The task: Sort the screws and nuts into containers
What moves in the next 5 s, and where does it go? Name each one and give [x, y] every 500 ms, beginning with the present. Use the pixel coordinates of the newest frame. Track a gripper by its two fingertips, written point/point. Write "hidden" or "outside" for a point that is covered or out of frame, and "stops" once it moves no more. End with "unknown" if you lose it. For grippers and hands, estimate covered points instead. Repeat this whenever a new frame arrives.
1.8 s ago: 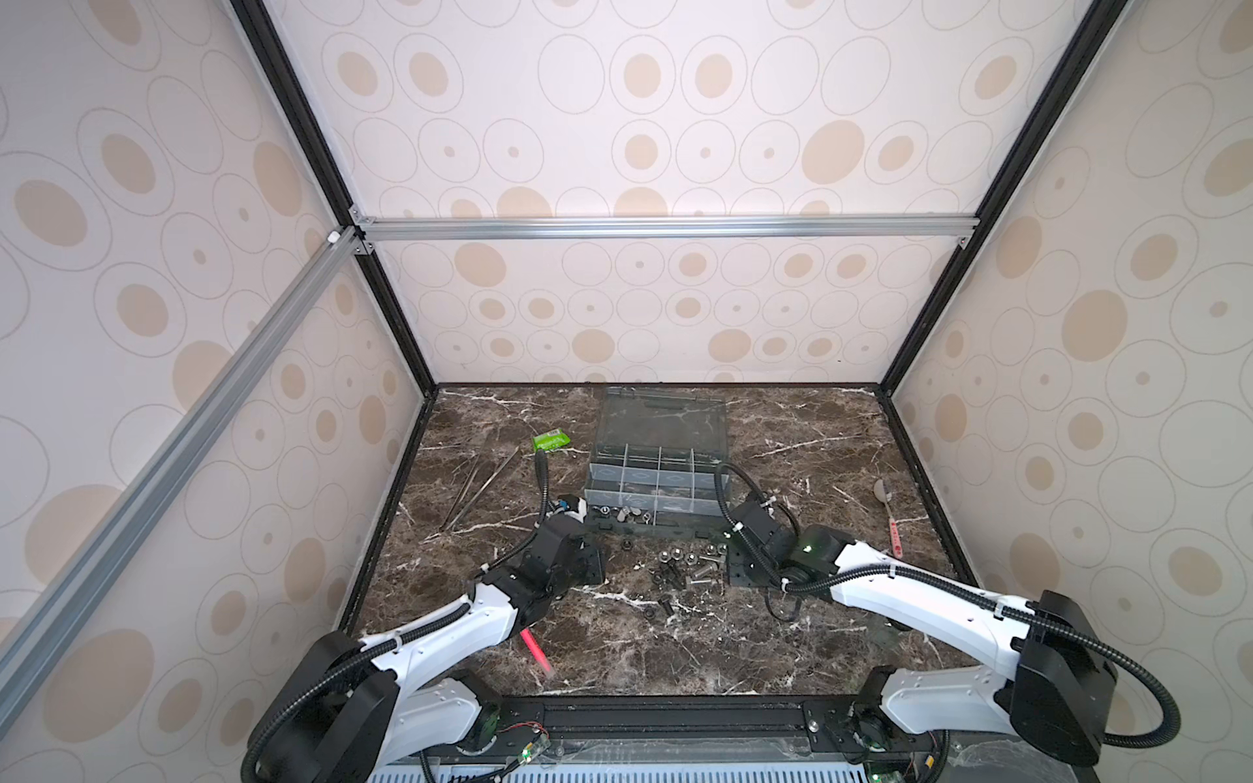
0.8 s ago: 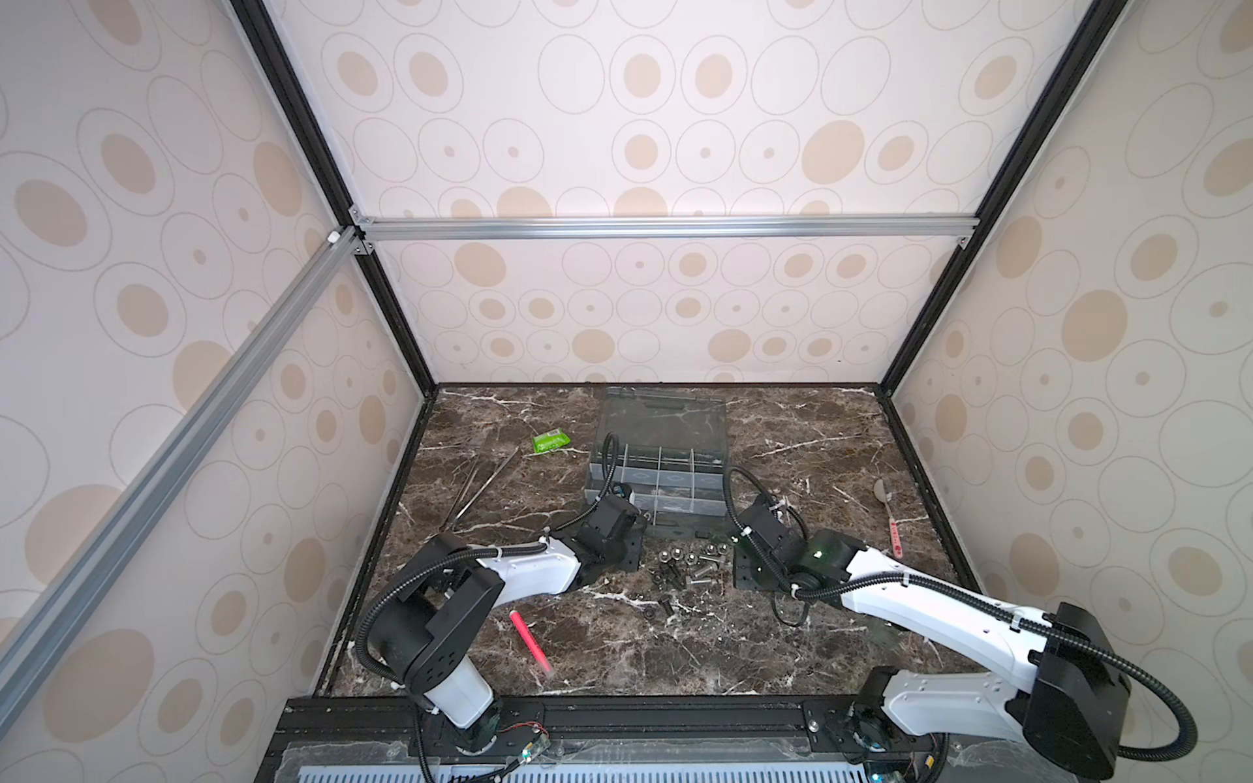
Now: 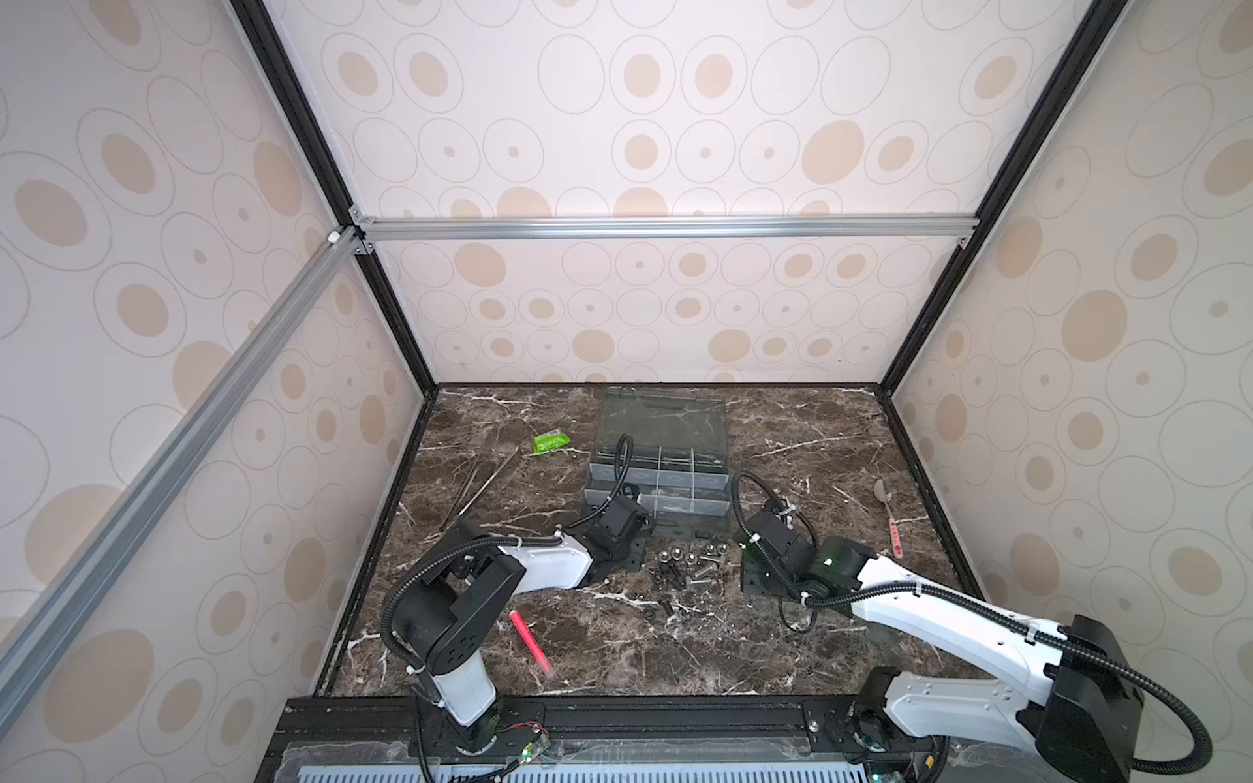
robot's left gripper: [625, 541]/[638, 544] [629, 547]/[638, 550] [636, 540]/[645, 542] [678, 498]/[686, 500] [676, 504]/[691, 508] [664, 493]/[681, 496] [632, 509]/[651, 510] [602, 517]/[623, 516] [580, 517]/[605, 515] [563, 519]/[591, 517] [557, 527]/[586, 525]
robot's right gripper: [743, 567]/[768, 570] [746, 566]/[770, 569] [749, 564]/[774, 567] [753, 563]/[778, 566] [756, 564]/[782, 567] [757, 564]/[783, 567] [753, 566]/[778, 569] [748, 568]/[773, 570] [739, 571]/[763, 573] [712, 576]/[737, 574] [678, 590]/[702, 584]

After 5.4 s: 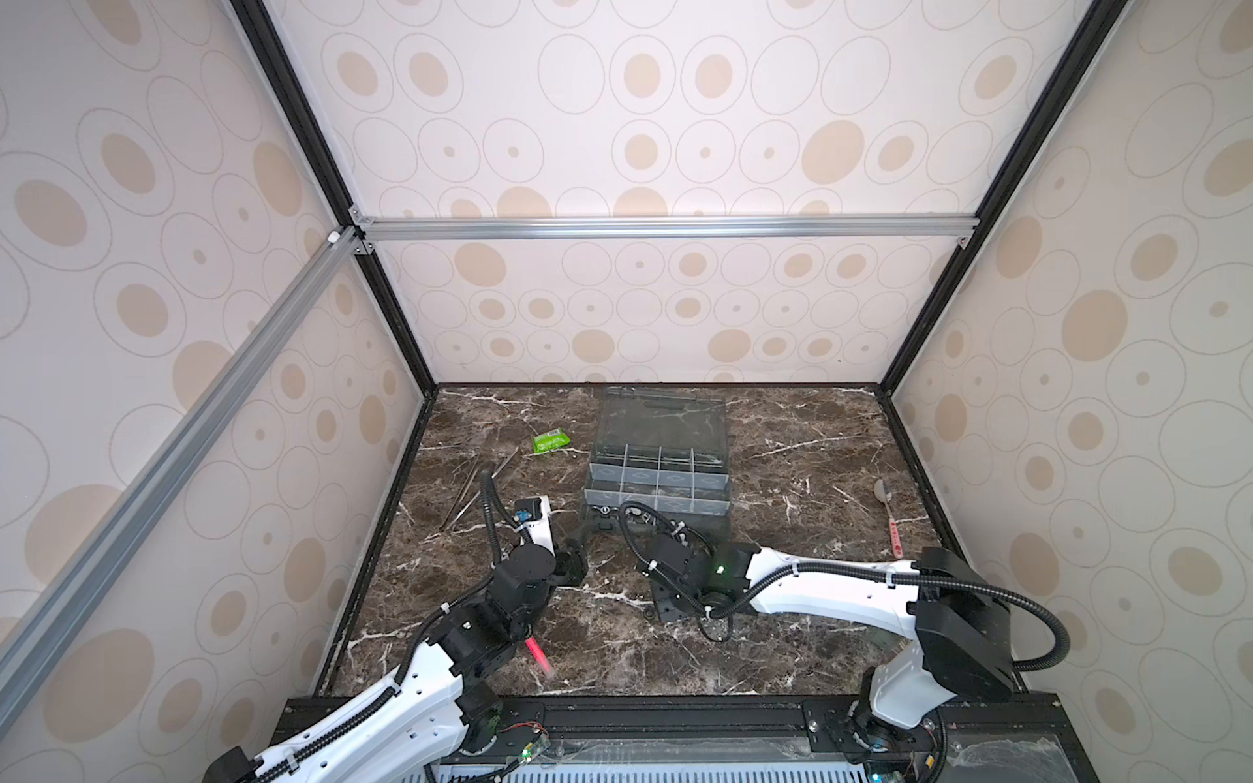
robot's left gripper: [555, 531]/[584, 528] [545, 536]/[574, 530] [538, 545]/[568, 538] [540, 548]/[570, 541] [541, 550]/[571, 543] [542, 553]/[571, 546] [547, 550]/[575, 543] [566, 554]/[593, 548] [579, 558]/[604, 553] [582, 558]/[607, 554] [595, 556]/[619, 553]
robot's right gripper: [657, 600]/[680, 594] [637, 612]/[658, 604] [637, 614]/[656, 607] [639, 614]/[657, 608] [642, 614]/[657, 609] [645, 614]/[655, 610] [651, 575]/[661, 572] [696, 505]/[706, 505] [690, 515]/[704, 514] [685, 510]/[705, 510] [696, 506]/[716, 507]

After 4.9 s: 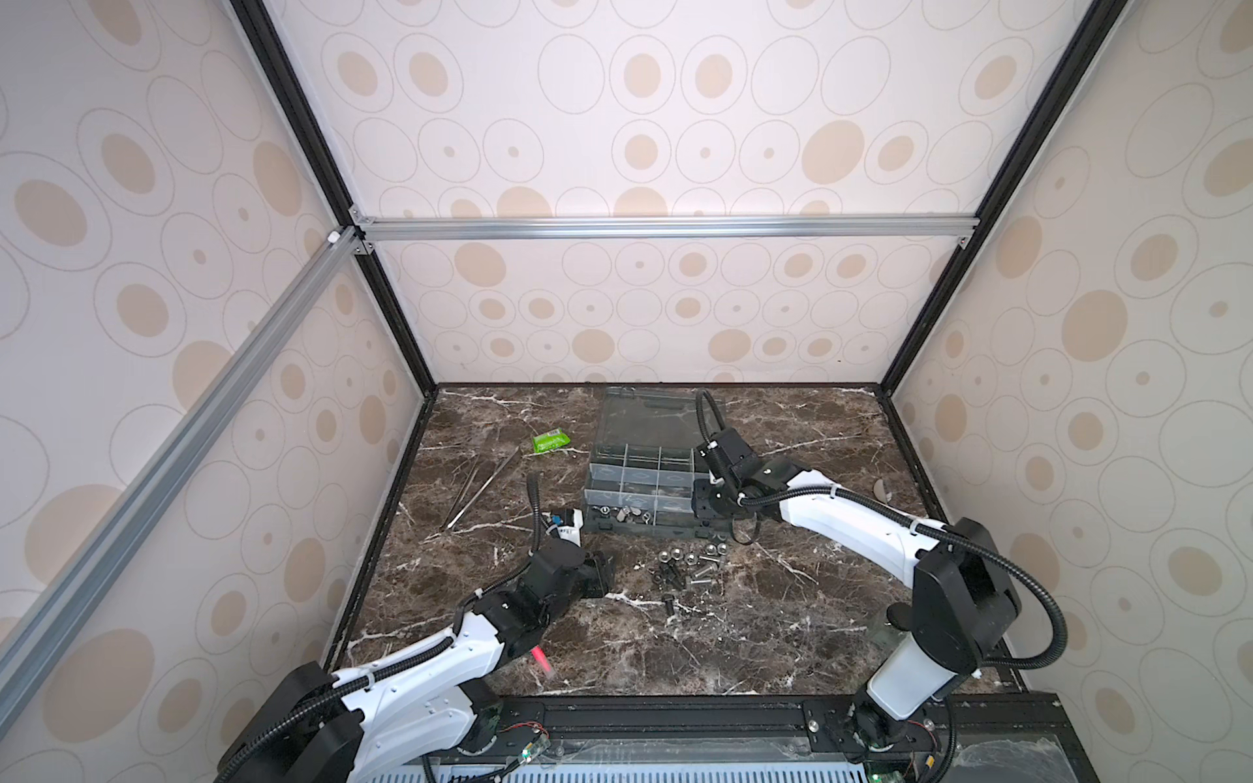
robot's left gripper: [592, 558]/[616, 554] [605, 562]/[628, 561] [616, 563]/[637, 564] [633, 573]/[654, 577] [642, 576]/[664, 582] [646, 576]/[666, 583] [643, 572]/[662, 579] [650, 570]/[662, 575] [644, 575]/[656, 579] [644, 576]/[652, 579] [686, 501]/[695, 503]
robot's right gripper: [692, 504]/[713, 504] [706, 523]/[727, 524] [718, 532]/[739, 534] [724, 539]/[745, 542] [730, 544]/[751, 548] [733, 547]/[755, 550] [734, 548]/[755, 551] [736, 553]/[757, 557] stops

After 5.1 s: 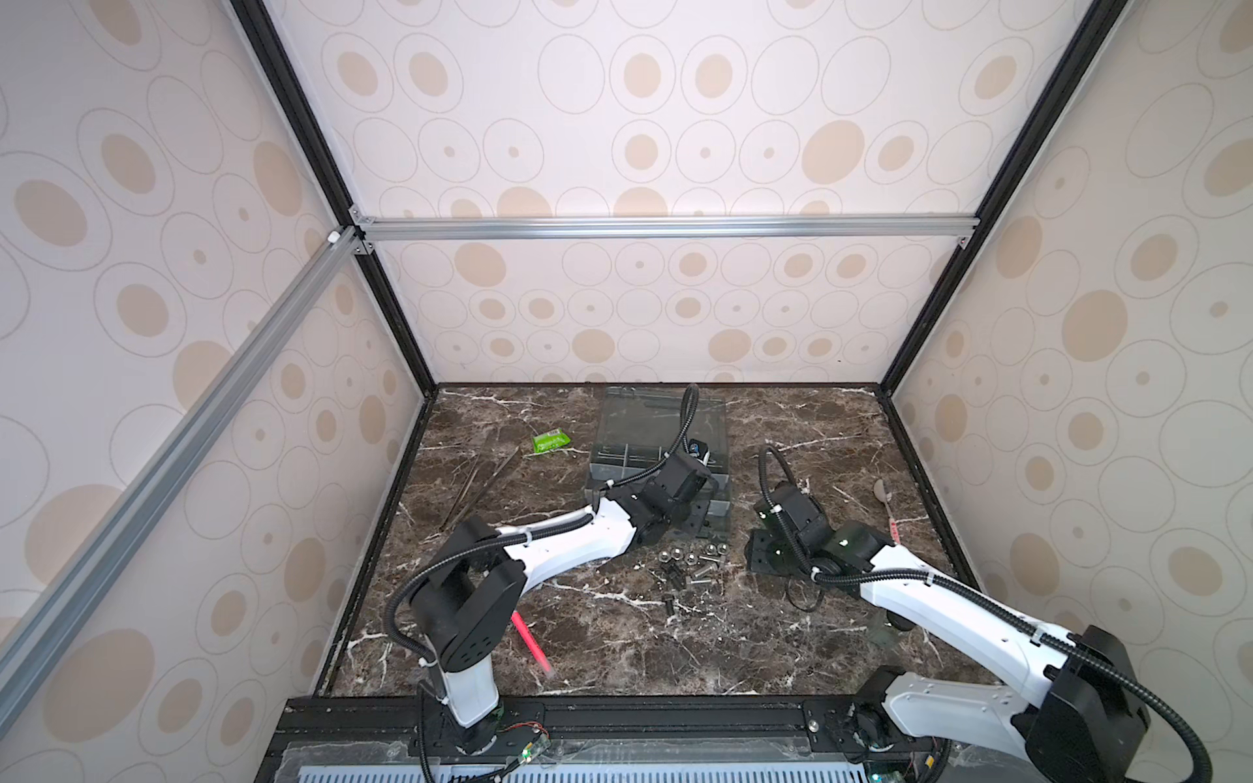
robot's left gripper: [688, 498]/[696, 500] [679, 502]/[697, 508] [656, 495]/[675, 499] [613, 509]/[633, 511] [577, 527]/[601, 527] [561, 535]/[588, 532] [558, 536]/[586, 532] [555, 540]/[583, 536] stops
robot's right gripper: [746, 550]/[768, 554] [750, 549]/[772, 553] [750, 549]/[772, 553] [744, 554]/[767, 557] [735, 552]/[757, 556] [715, 553]/[736, 554] [676, 547]/[696, 545] [656, 560]/[674, 556] [649, 565]/[666, 561] stops

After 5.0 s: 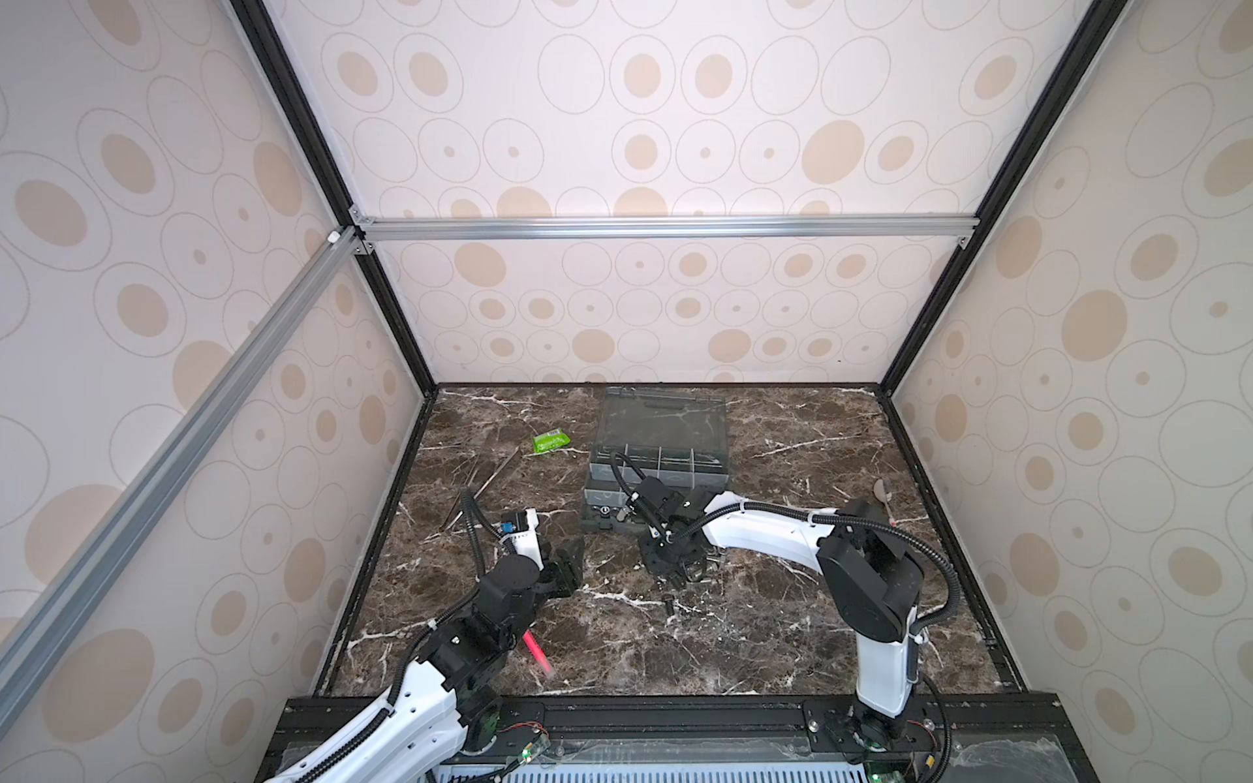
robot's left gripper: [553, 546]/[580, 541] [552, 548]/[580, 543] [552, 549]/[580, 543] [552, 550]/[580, 544] [551, 548]/[579, 542] [553, 550]/[580, 544] [552, 552]/[580, 546] [554, 553]/[581, 547] [556, 555]/[583, 549] [565, 558]/[590, 553] [585, 569]/[608, 566]
robot's right gripper: [651, 567]/[664, 563] [650, 573]/[660, 569] [647, 578]/[656, 575] [648, 575]/[653, 574] [663, 507]/[668, 506] [670, 507]/[675, 507] [666, 509]/[679, 508] [667, 509]/[684, 508] [674, 506]/[691, 506] [704, 522]/[723, 523] [727, 548]/[745, 551]

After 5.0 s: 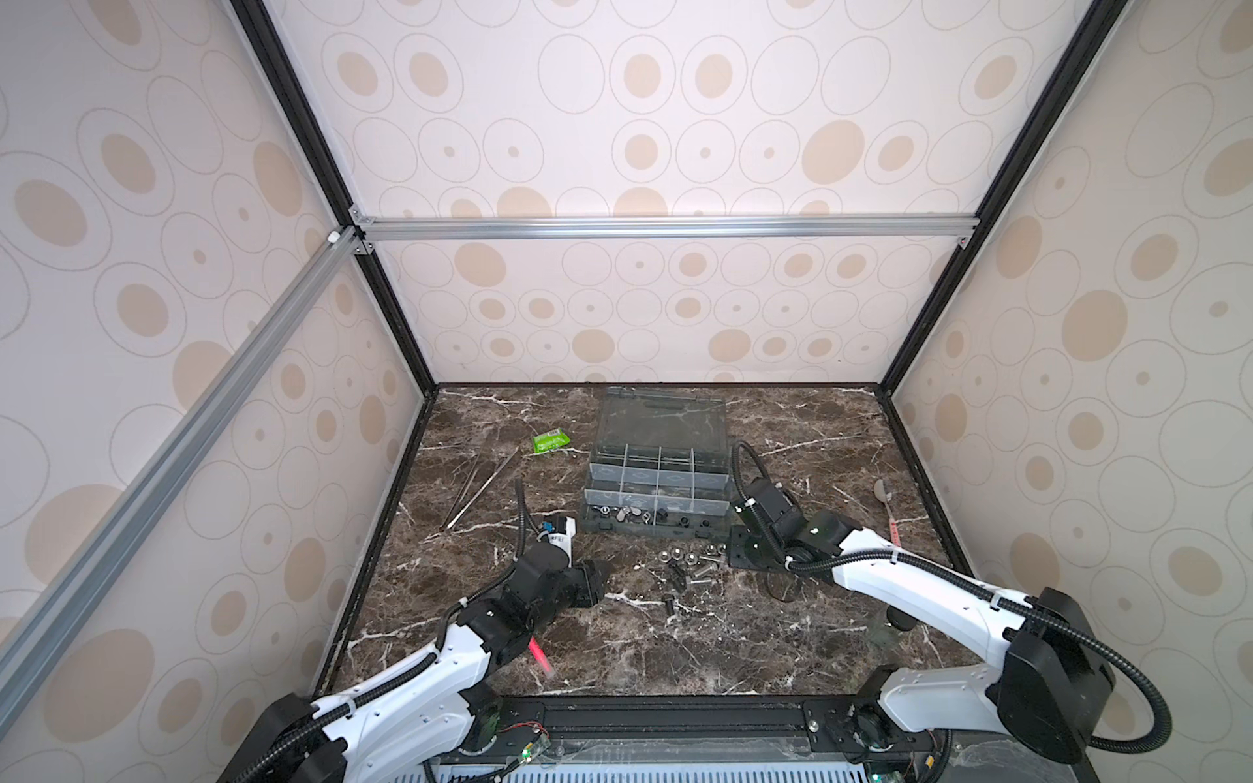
robot's left gripper: [586, 569]/[610, 566] [618, 574]/[642, 575] [648, 590]/[674, 597] [657, 602]/[682, 612] [646, 599]/[668, 607] [652, 601]/[660, 604] [654, 598]/[658, 600] [691, 512]/[695, 514] [709, 482]/[713, 483] [704, 476]/[716, 480] [678, 483]/[693, 487]
robot's right gripper: [727, 548]/[745, 551] [727, 547]/[746, 550] [729, 548]/[748, 550] [734, 551]/[752, 554] [734, 551]/[753, 555] [734, 551]/[753, 555] [736, 552]/[755, 555] [755, 544]/[775, 548] [771, 547]/[792, 551] stops

